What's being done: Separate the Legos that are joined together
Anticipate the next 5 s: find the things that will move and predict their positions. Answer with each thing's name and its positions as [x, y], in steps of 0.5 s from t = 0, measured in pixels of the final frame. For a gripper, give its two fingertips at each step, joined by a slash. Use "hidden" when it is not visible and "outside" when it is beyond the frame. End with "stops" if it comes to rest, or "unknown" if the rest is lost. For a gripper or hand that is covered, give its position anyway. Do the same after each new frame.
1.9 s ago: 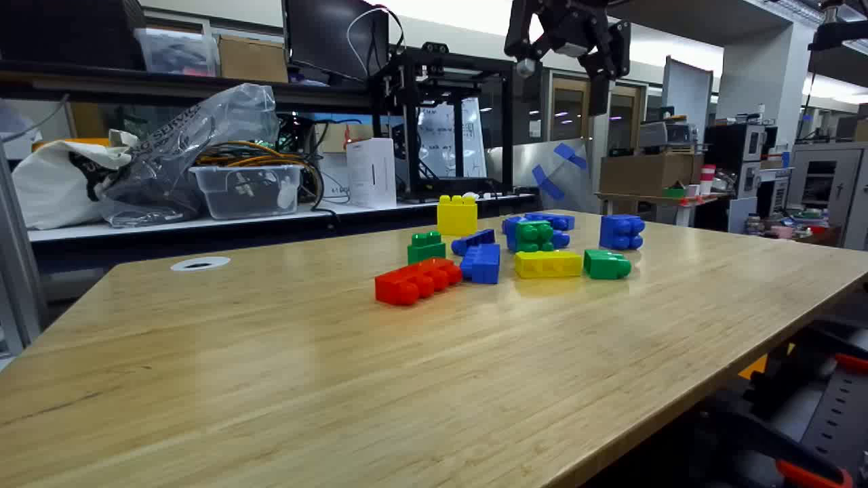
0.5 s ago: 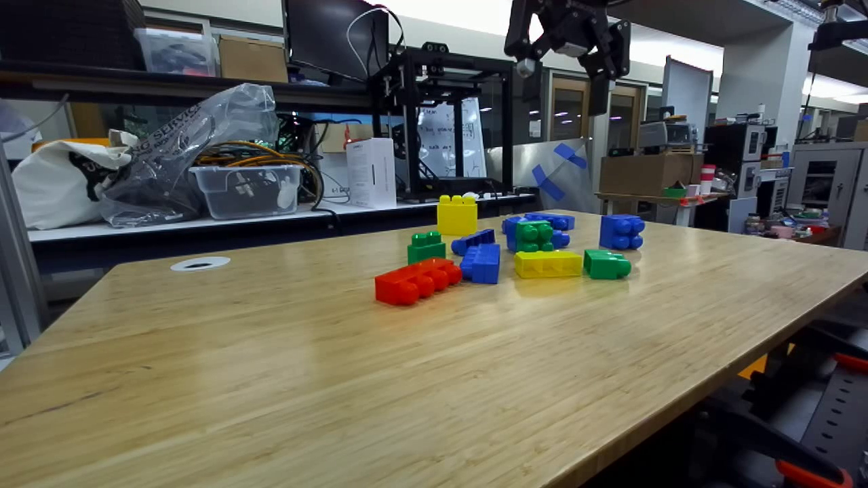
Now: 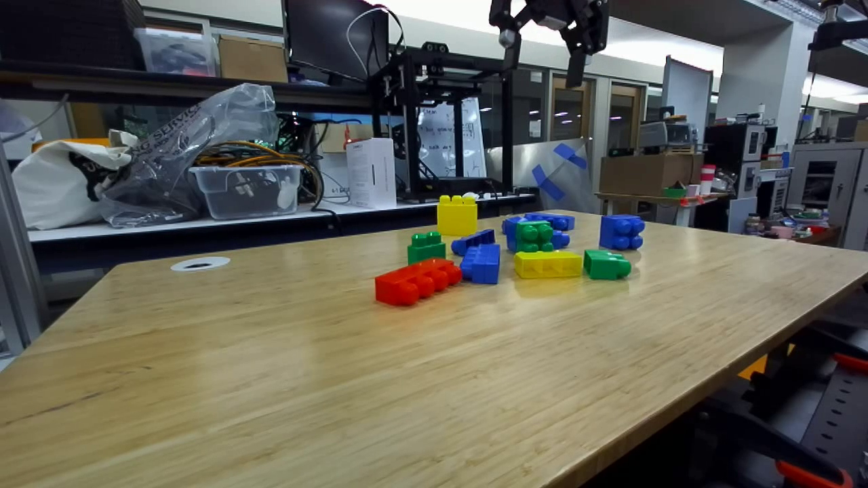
gripper: [567, 87]/[511, 72] [544, 96]/[492, 87] [550, 113]/[506, 109] [554, 123]/[522, 120] [556, 126]/[528, 124] [556, 126]/[528, 124] [547, 111]/[524, 110] [537, 120]/[528, 121] [536, 152]/[540, 156] [540, 172]/[550, 175] [543, 189]/[558, 193]

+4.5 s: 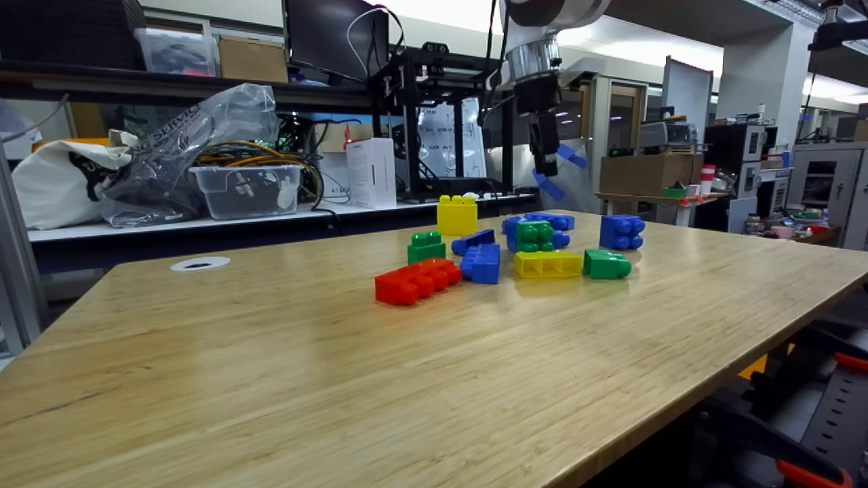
gripper: [541, 173]/[551, 176] [542, 190]/[558, 194] [539, 196]/[556, 202] [539, 196]/[556, 202] [536, 199]/[556, 205] [539, 209]/[563, 215] [534, 213]/[558, 219] [532, 222]/[556, 229] [532, 226]/[548, 232] [530, 227]/[541, 231] [519, 218]/[535, 220]

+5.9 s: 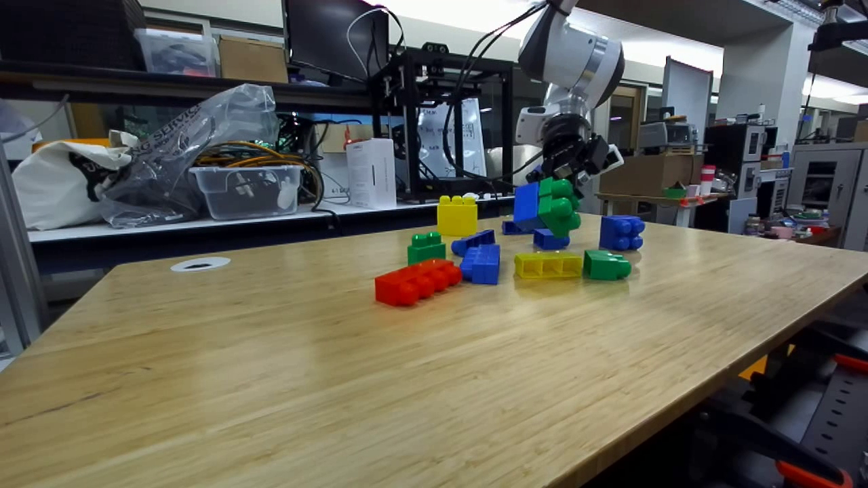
blue four-stud block: [534, 206] [529, 210] [524, 217] [520, 232] [536, 248] [545, 252] [571, 250] [579, 249] stops
green two-stud block: [557, 191] [550, 194] [544, 200] [541, 214] [556, 232] [569, 239] [595, 259] [604, 266] stops
green two-stud block: [559, 216] [553, 217] [548, 222] [546, 237] [562, 254] [569, 259] [575, 273] stops
long yellow block: [548, 264] [548, 264] [548, 264] [548, 264] [556, 263] [565, 262] [583, 256] [578, 250] [563, 245] stops
green two-stud block: [606, 264] [606, 264] [606, 264] [606, 264] [610, 264] [613, 264] [627, 264] stops
gripper: [554, 208]/[577, 198] [557, 201]/[577, 185] [541, 214]/[559, 200] [540, 231]/[557, 216] [556, 246]/[573, 232] [570, 256]/[587, 242] [592, 256]/[606, 244] [587, 249]/[599, 242] [541, 231]/[555, 230] [536, 199]/[545, 207] [549, 193]/[556, 202]

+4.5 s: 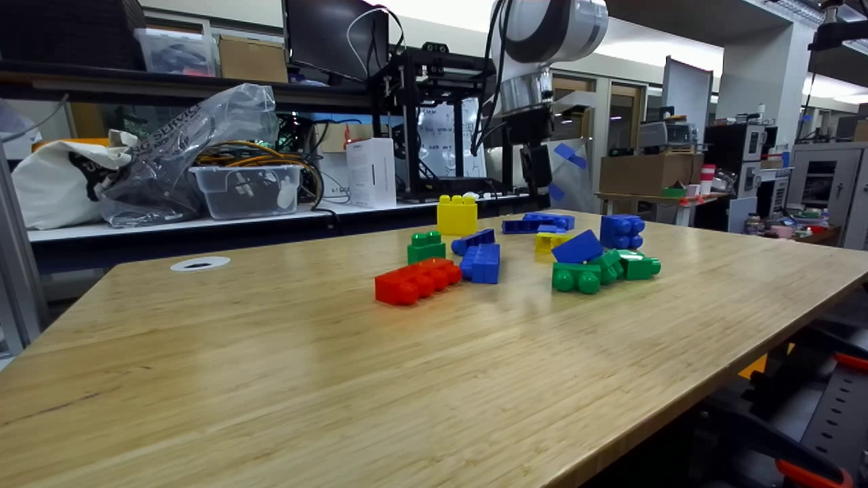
blue four-stud block: [579, 249] [579, 249] [579, 250] [579, 250] [579, 251] [578, 253] [575, 251] [571, 247] [556, 244] [537, 241] [536, 237]
green two-stud block: [604, 266] [604, 266] [604, 266] [604, 266] [604, 266] [603, 266] [601, 267] [589, 262] [571, 256] [549, 253] [547, 253]
gripper: [534, 200]/[544, 207] [549, 193]/[556, 202] [549, 205]/[556, 208] [567, 222]/[577, 222] [576, 232]/[588, 232] [573, 244]/[584, 246] [569, 252]/[576, 255] [565, 254]/[570, 257] [549, 248]/[552, 251] [528, 241]/[530, 245] [524, 242]/[530, 243]

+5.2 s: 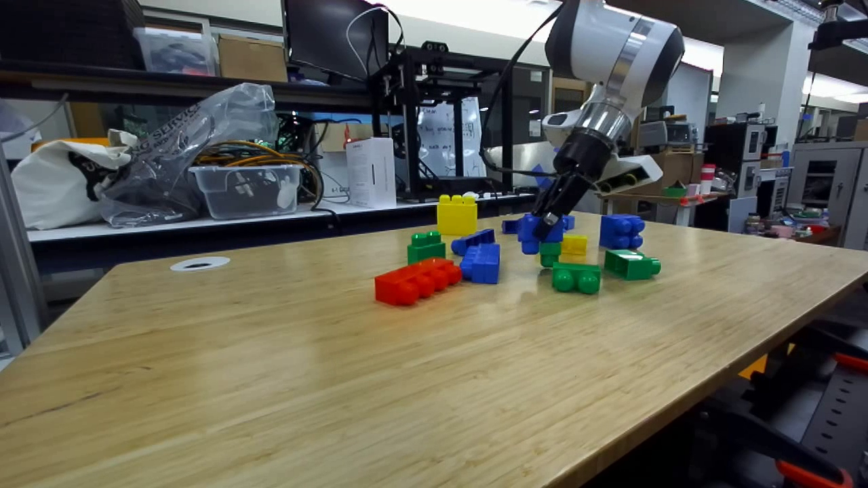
blue four-stud block: [540, 235] [563, 216] [568, 201] [543, 227] [530, 237] [538, 227] [565, 211] [581, 212] [576, 224] [562, 236] [557, 233]
green two-stud block: [551, 252] [573, 242] [579, 232] [554, 252] [540, 257] [537, 252] stops
gripper: [533, 240]/[541, 239] [554, 226]/[570, 217] [559, 216]/[578, 203] [533, 240]/[546, 234] [520, 244]/[529, 243] [526, 215]/[532, 217] [552, 196]/[559, 198] [577, 213]/[586, 216] [565, 225]/[572, 230] [554, 235]/[560, 240] [551, 234]/[558, 239]

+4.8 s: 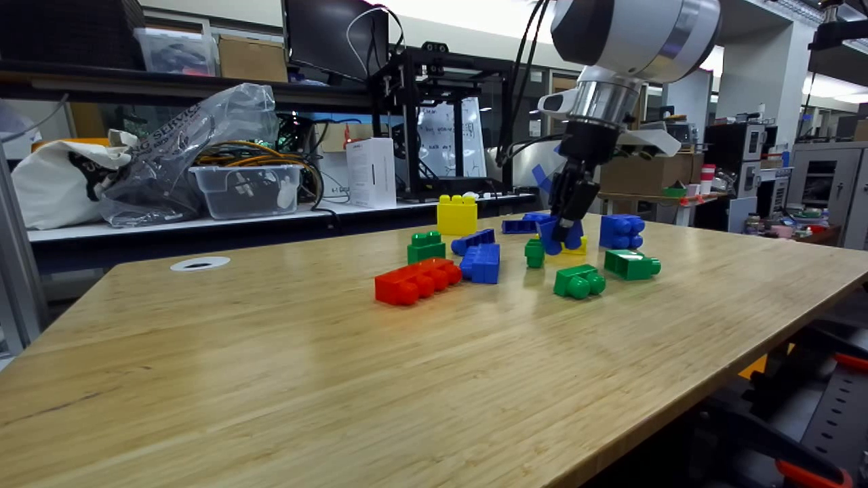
blue four-stud block: [560, 235] [552, 231] [544, 228] [550, 239] [557, 244] [565, 259] [571, 273] [572, 281] stops
green two-stud block: [579, 282] [579, 282] [579, 282] [579, 282] [579, 282] [584, 284] [591, 288] stops
gripper: [552, 234]/[558, 240] [544, 229]/[551, 235] [534, 223]/[541, 230] [541, 240]/[553, 245] [546, 244]/[560, 248] [543, 243]/[569, 250] [539, 236]/[579, 246] [533, 222]/[568, 234] [532, 198]/[549, 211] [535, 187]/[539, 200] [540, 181]/[534, 191]

